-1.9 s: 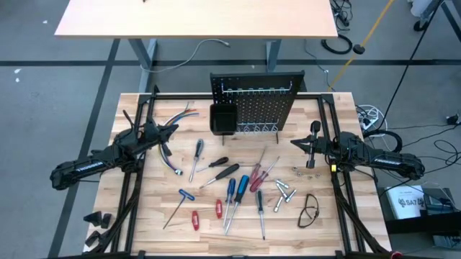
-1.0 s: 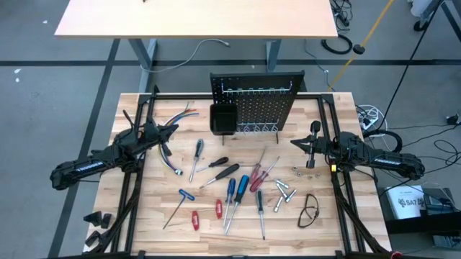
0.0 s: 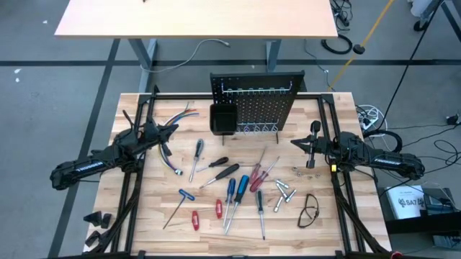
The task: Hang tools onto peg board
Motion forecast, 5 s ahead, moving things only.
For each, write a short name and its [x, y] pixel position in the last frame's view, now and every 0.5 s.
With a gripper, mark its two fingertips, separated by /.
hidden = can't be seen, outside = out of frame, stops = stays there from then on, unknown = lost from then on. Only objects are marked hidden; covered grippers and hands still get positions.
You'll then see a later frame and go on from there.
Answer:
robot's left gripper: [179, 126]/[179, 127] [174, 120]/[175, 120] [176, 122]/[177, 122] [178, 119]/[179, 122] [186, 122]/[188, 127] [191, 133]/[192, 139] [192, 136]/[193, 143] [193, 132]/[194, 139] [193, 126]/[194, 132] [198, 139]/[198, 145] [198, 147]/[197, 154]
robot's right gripper: [290, 141]/[290, 141] [293, 136]/[293, 136] [298, 124]/[298, 124] [297, 124]/[299, 121] [283, 124]/[286, 119] [269, 147]/[270, 142] [264, 163]/[264, 157] [256, 165]/[256, 159] [258, 182]/[256, 176] [256, 192]/[254, 186] [257, 193]/[256, 187]

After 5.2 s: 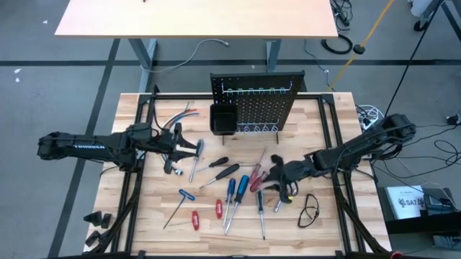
small silver screw: hidden hidden hidden hidden hidden hidden hidden [243, 137] [236, 116] [229, 117] hidden
robot's right gripper: [264, 186]/[264, 181] [285, 169]/[287, 165] [291, 168]/[296, 163] [292, 169]/[297, 164] [292, 171]/[294, 168] [291, 173]/[292, 171] [268, 167]/[269, 164] [241, 136]/[242, 132] [233, 117]/[234, 114] [227, 118]/[228, 115] [225, 121]/[230, 112]

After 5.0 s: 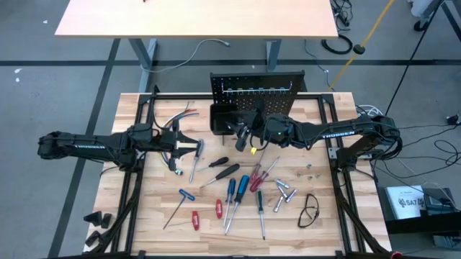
small silver screw: [299, 174] [299, 174] hidden hidden hidden hidden hidden hidden hidden hidden [234, 141]
robot's left gripper: [199, 142]/[198, 149] [199, 142]/[198, 149] [199, 144]/[198, 150] [195, 154]/[196, 158] [193, 159]/[195, 162] stops
robot's right gripper: [225, 121]/[230, 112] [228, 130]/[233, 119] [245, 162]/[247, 152] [284, 176]/[289, 168] [296, 177]/[303, 171] [298, 179]/[305, 173] [296, 178]/[302, 173] [296, 177]/[300, 174] [296, 176]/[298, 175] [263, 169]/[264, 167] [231, 140]/[233, 137]

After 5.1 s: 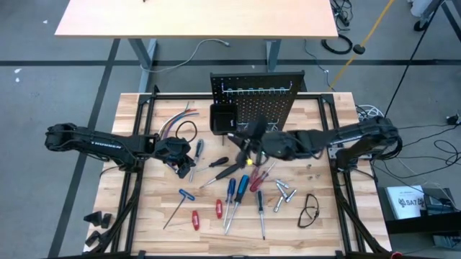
small silver screw: [230, 135] [220, 121] hidden [228, 127] stops
robot's left gripper: [193, 161]/[195, 165] [200, 158]/[200, 163] [197, 154]/[197, 160] [195, 155]/[195, 161] [192, 148]/[191, 155] [194, 152]/[192, 158] stops
robot's right gripper: [227, 134]/[229, 132] [219, 121]/[221, 119] [218, 123]/[222, 118] [228, 130]/[233, 123] [259, 164]/[263, 158] [290, 182]/[295, 177] [307, 179]/[312, 175] [308, 179]/[313, 175] [308, 177]/[311, 175] [306, 178]/[308, 177] [266, 172]/[267, 170]

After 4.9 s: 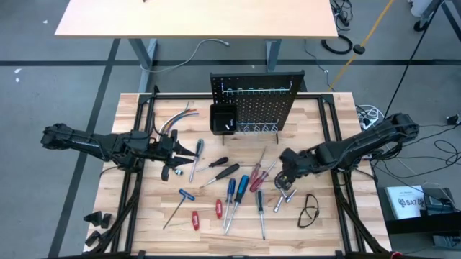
robot's left gripper: [195, 155]/[194, 161] [195, 154]/[194, 160] [195, 154]/[194, 161] [195, 154]/[194, 161] [195, 154]/[194, 161] [195, 154]/[194, 161] [195, 154]/[194, 160] [199, 146]/[200, 153] stops
robot's right gripper: [278, 175]/[279, 174] [235, 147]/[236, 144] [220, 122]/[222, 120] [221, 118]/[224, 114] [220, 122]/[225, 117] [227, 154]/[231, 148] [270, 186]/[271, 180] [295, 163]/[299, 158] [307, 164]/[312, 161] [304, 166]/[313, 162] [305, 167]/[314, 164]

